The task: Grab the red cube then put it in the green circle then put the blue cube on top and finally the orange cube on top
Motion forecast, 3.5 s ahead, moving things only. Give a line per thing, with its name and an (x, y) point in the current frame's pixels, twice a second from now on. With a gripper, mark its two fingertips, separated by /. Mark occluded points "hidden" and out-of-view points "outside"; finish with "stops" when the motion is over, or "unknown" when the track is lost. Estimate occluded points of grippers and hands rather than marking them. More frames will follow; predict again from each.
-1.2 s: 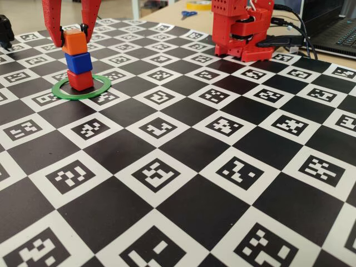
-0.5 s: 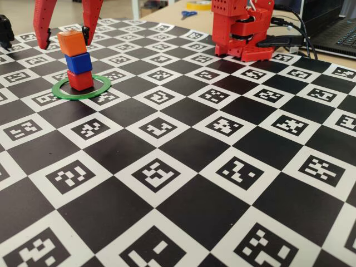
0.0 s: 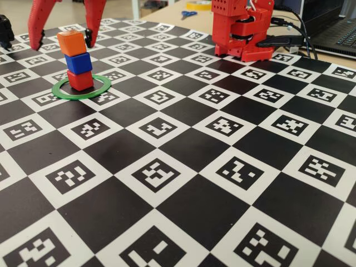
red robot gripper: (37, 50)/(90, 47) (40, 0)/(95, 9) outside (141, 14)/(140, 13) (165, 35)/(164, 34) (181, 55)/(178, 54) (189, 65)/(187, 64) (192, 66)/(190, 66)

